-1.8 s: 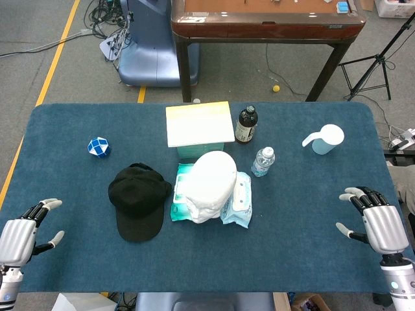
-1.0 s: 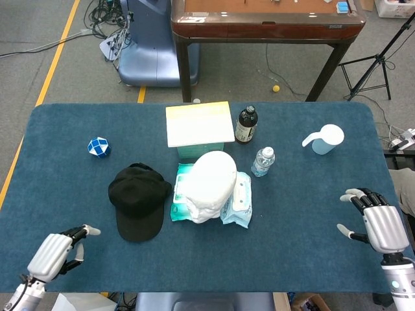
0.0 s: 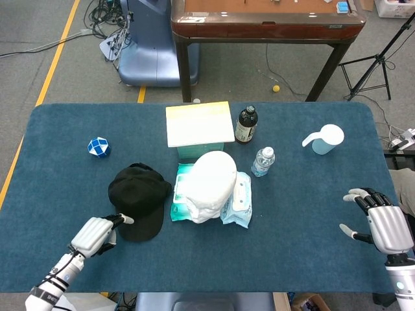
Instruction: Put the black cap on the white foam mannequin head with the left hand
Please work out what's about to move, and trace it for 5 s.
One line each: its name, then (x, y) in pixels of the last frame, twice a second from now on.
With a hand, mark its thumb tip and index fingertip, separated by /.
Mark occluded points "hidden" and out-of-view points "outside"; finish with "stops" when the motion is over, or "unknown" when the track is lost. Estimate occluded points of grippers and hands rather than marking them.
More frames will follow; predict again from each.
black baseball cap: (139, 201) (138, 197) (137, 195) (137, 195) (137, 195) (137, 195) (137, 195) (137, 194) (137, 192) (138, 187) (138, 182)
left robot hand: (114, 232)/(133, 222) (114, 221)/(131, 211) (112, 223)/(125, 209) (118, 240)/(125, 221) (126, 244)/(128, 225) (128, 240)/(130, 224) (128, 237)/(128, 222) (128, 234)/(127, 219) (127, 230)/(125, 213) (126, 223)/(124, 208) (124, 217)/(122, 211)

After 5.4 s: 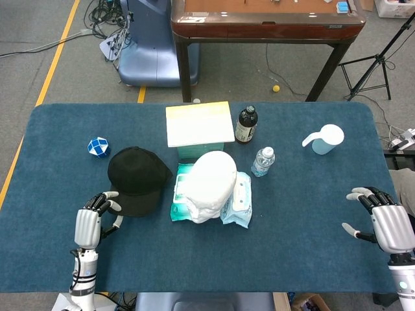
black baseball cap: (137, 181) (129, 174) (118, 166) (122, 150) (132, 136) (134, 131) (149, 130) (174, 138) (190, 151) (199, 164) (204, 179)
left robot hand: (121, 216)/(120, 210) (110, 206)/(109, 200) (101, 195)/(99, 189) (101, 179)/(99, 174) (114, 166)/(113, 159) (116, 162)/(113, 156) (130, 164)/(128, 157) (155, 172)/(155, 165) (177, 187)/(177, 179) (194, 204)/(194, 196) (198, 222)/(200, 214)
right robot hand: (342, 224)/(347, 197) (342, 224)/(346, 197) (341, 224)/(345, 198) (343, 223)/(347, 197) (346, 222)/(351, 196) (346, 222)/(352, 195) (349, 221)/(355, 194) (355, 218)/(361, 191) (358, 215)/(366, 189) (360, 213)/(368, 187) (362, 211)/(371, 185)

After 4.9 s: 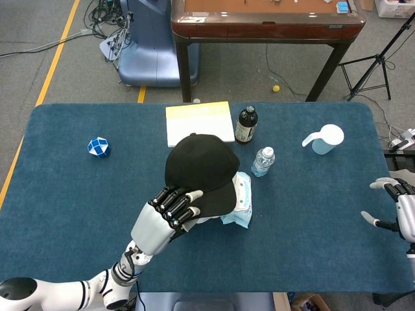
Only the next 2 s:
black baseball cap: (202, 176) (208, 186) (209, 192) stops
left robot hand: (198, 219)/(199, 211) (197, 227)/(199, 219) (188, 228)/(192, 217) (166, 221)/(176, 201) (122, 213)/(128, 186)

